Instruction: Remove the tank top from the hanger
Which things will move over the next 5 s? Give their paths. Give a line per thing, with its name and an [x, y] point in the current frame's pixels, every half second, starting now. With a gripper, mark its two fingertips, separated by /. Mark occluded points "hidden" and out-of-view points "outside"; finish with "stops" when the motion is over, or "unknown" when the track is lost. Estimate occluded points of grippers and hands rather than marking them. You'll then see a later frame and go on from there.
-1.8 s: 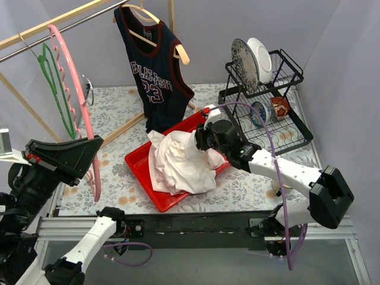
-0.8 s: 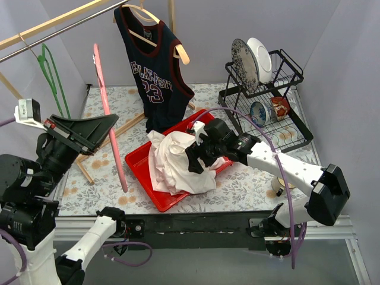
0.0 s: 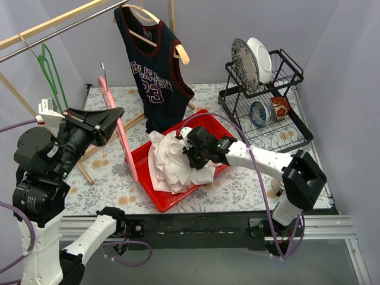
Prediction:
pink hanger: [116, 123] [124, 109] [115, 77] [122, 67] [103, 58] [97, 58] stops
robot's left gripper: [123, 108]/[123, 107] [129, 95]/[129, 94] [120, 63]/[120, 62] [134, 58]/[134, 57] [107, 44]/[107, 43] [95, 49]/[95, 47] [95, 72]/[92, 53] [100, 86]/[109, 72] [124, 102]/[139, 100] [141, 116]/[152, 121] [142, 115]/[153, 123]
robot's right gripper: [192, 165]/[192, 165] [185, 149]/[192, 143] [187, 148]/[204, 136] [192, 149]/[208, 137] [193, 152]/[207, 138] [194, 152]/[207, 138] [194, 147]/[208, 133] [179, 98]/[199, 84] [187, 62]/[205, 51] [175, 56]/[188, 48] [170, 54]/[177, 50]

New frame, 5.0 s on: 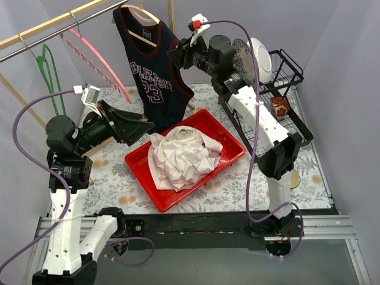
navy tank top: [156, 74] [155, 73] [154, 72] [153, 68] [153, 68] [157, 71] [166, 80] [170, 92] stops
cream hanger: [149, 30] [149, 28] [148, 26] [146, 22] [147, 22] [152, 27] [161, 42] [166, 63] [165, 64] stops
robot's left gripper: [142, 115]/[153, 123] [142, 113]/[152, 121] [133, 94]/[145, 99] [132, 92]/[144, 97] [129, 86]/[141, 89] [120, 66]/[135, 67] [116, 47]/[134, 46] [131, 42]/[144, 43] [149, 42]/[160, 45] [151, 42]/[161, 45] [156, 44]/[162, 46]
robot's right gripper: [168, 52]/[175, 48] [166, 50]/[171, 47] [165, 46]/[170, 43] [164, 43]/[169, 40] [167, 43]/[172, 40] [176, 49]/[181, 46] [188, 64]/[192, 60] [195, 86]/[199, 82] [194, 87]/[197, 82] [194, 90]/[197, 85] [193, 90]/[197, 85]

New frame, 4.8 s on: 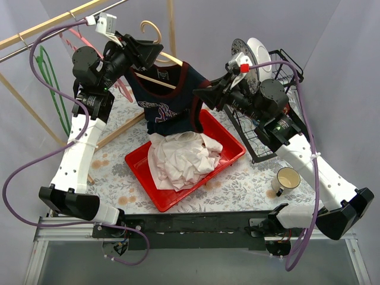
robot's left gripper: [154, 43]/[161, 45] [158, 47]/[159, 47] [156, 49]/[158, 50] [151, 45]/[152, 45] [146, 40]/[148, 40] [147, 43]/[148, 43] [147, 44]/[149, 44] [146, 47]/[148, 47] [145, 47]/[147, 47] [144, 49]/[146, 49] [140, 50]/[142, 50]
robot's right gripper: [194, 90]/[197, 85] [192, 89]/[196, 85] [192, 96]/[199, 87] [201, 113]/[214, 99] [197, 102]/[207, 88] [194, 92]/[205, 79] [189, 83]/[200, 72] [188, 75]/[200, 67] [186, 72]/[197, 66] [194, 67]/[194, 67] [216, 59]/[216, 59]

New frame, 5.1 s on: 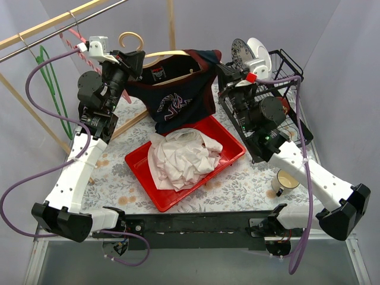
navy tank top: [176, 90] [177, 96] [179, 103] [171, 111] [175, 118] [189, 104] [194, 88] [219, 101] [240, 112] [195, 114] [189, 147]
cream hanger: [166, 62] [164, 60] [162, 58] [169, 59] [171, 67] [161, 92] [149, 106] [146, 116] [144, 125] [143, 128] [144, 111]
robot's left gripper: [140, 51]/[142, 51] [140, 53]/[142, 53] [138, 46]/[140, 46] [146, 45]/[147, 45] [142, 43]/[143, 44] [115, 59]/[116, 60] [94, 69]/[95, 71] [90, 74]/[90, 76] [82, 80]/[83, 83] [79, 86]/[80, 88] [84, 75]/[85, 76]
robot's right gripper: [219, 63]/[219, 63] [234, 66]/[234, 66] [232, 82]/[232, 82] [210, 92]/[210, 92] [200, 99]/[200, 99] [203, 45]/[203, 45] [201, 3]/[201, 3] outside outside [183, 27]/[183, 27] [202, 128]/[202, 128]

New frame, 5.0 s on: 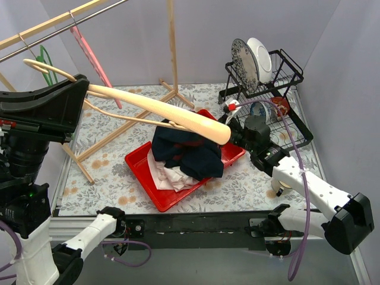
cream hanger: [144, 109] [145, 102] [143, 101] [151, 88] [151, 88] [153, 84] [154, 85] [154, 86] [156, 86] [163, 91] [166, 98]
robot's left gripper: [84, 73]/[86, 75] [90, 70]/[92, 71] [89, 71]/[90, 72] [100, 61]/[101, 62] [101, 62]/[102, 63] [103, 58]/[105, 59] [104, 59]/[105, 60] [104, 59]/[105, 60] [106, 60]/[108, 61] [129, 67]/[130, 67] [138, 74]/[139, 74]
robot's right gripper: [202, 131]/[202, 131] [211, 134]/[220, 130] [199, 150]/[204, 148] [198, 143]/[204, 139] [182, 159]/[186, 155] [189, 158]/[197, 145] [205, 177]/[213, 165] [215, 155]/[215, 155] [209, 158]/[220, 150] [213, 130]/[226, 109] [225, 127]/[237, 100]

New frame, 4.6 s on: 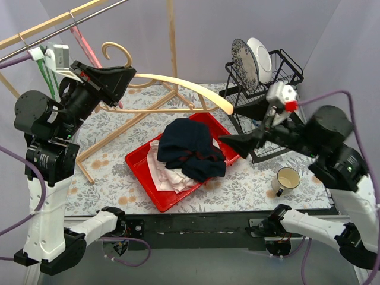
cream hanger: [164, 91] [167, 99] [169, 104] [170, 106] [168, 108] [169, 110] [182, 92] [188, 61] [161, 57] [145, 29] [137, 26]
robot's left gripper: [131, 67]/[133, 68] [139, 76]/[141, 77] [150, 82]/[151, 82] [152, 83]/[154, 83] [154, 86]/[155, 86] [156, 90]/[157, 90] [132, 65]/[145, 77] [117, 79]/[133, 94] [134, 115]/[152, 125] [135, 122]/[152, 132] [135, 121]/[152, 132]
robot's right gripper: [218, 135]/[230, 109] [222, 124]/[234, 98] [213, 124]/[221, 107] [212, 131]/[224, 111] [215, 121]/[229, 105] [206, 123]/[209, 119] [230, 125]/[233, 119] [228, 86]/[233, 82] [185, 77]/[190, 73] [170, 49]/[176, 45] [163, 48]/[168, 45]

